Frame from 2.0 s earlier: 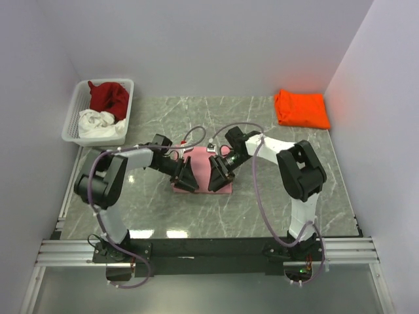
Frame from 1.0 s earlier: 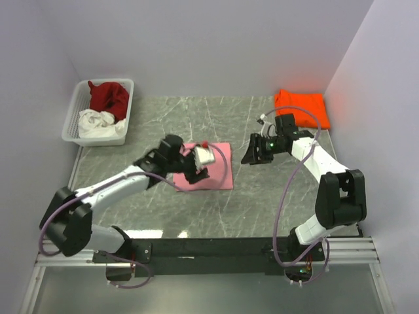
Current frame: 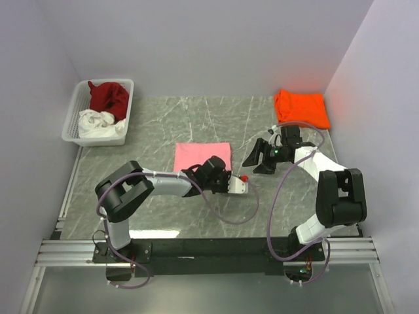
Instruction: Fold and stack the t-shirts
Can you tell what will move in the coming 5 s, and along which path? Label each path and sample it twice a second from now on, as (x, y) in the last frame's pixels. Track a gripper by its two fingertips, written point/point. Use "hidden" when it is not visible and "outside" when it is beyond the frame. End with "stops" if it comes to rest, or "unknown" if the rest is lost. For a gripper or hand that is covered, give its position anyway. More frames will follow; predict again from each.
pink folded t-shirt: (204, 166) (203, 166) (202, 165) (202, 164) (202, 164) (202, 164) (211, 158) (238, 138) (270, 114) (281, 101) (285, 96)
robot's left gripper: (230, 184)/(230, 184) (228, 176)/(228, 176) (227, 172)/(227, 172) (226, 170)/(226, 170) (225, 168)/(225, 168) (225, 169)/(225, 169) (226, 167)/(226, 172) (209, 144)/(216, 163) (199, 152)/(209, 166) stops
robot's right gripper: (243, 165)/(253, 171) (233, 160)/(240, 170) (223, 162)/(230, 174) (216, 158)/(222, 170) (212, 154)/(216, 163) (216, 157)/(221, 167) (221, 162)/(221, 162) (247, 124)/(247, 124) (282, 101)/(282, 101) (290, 89)/(290, 89) (291, 88)/(291, 88)

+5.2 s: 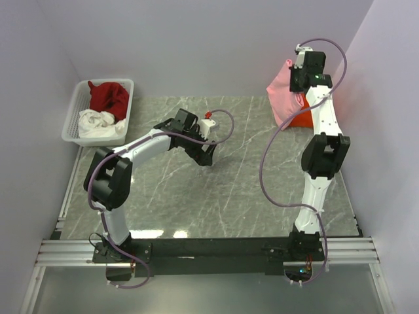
pink folded t-shirt: (286, 95) (287, 93) (292, 92) (295, 95) (300, 102) (302, 107) stops
robot's left gripper: (200, 152)/(212, 164) (200, 153)/(212, 165) (200, 154)/(211, 166) (200, 155)/(211, 167) (200, 150)/(212, 162) (197, 149)/(209, 159) (193, 149)/(207, 158) (191, 151)/(205, 159) (190, 149)/(204, 157) (189, 149)/(202, 157) (181, 121)/(195, 128)
robot's right gripper: (292, 87)/(292, 87) (294, 84)/(294, 84) (301, 83)/(301, 83) (307, 84)/(307, 84) (313, 86)/(325, 85) (314, 88)/(326, 87) (303, 91)/(303, 91) (300, 103)/(300, 103) (307, 104)/(307, 104) (325, 94)/(331, 93) (300, 78)/(319, 76)

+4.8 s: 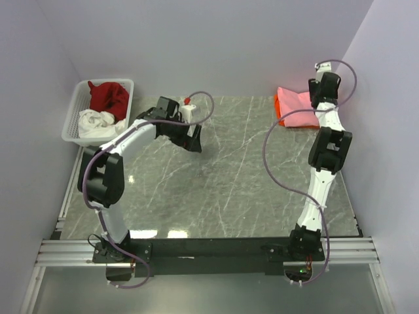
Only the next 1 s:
robot's left gripper: (187, 143)/(201, 150) (159, 103)/(175, 107) (134, 131)/(153, 133)
robot's right gripper: (316, 93)/(330, 91) (276, 74)/(295, 71) (256, 136)/(274, 133)

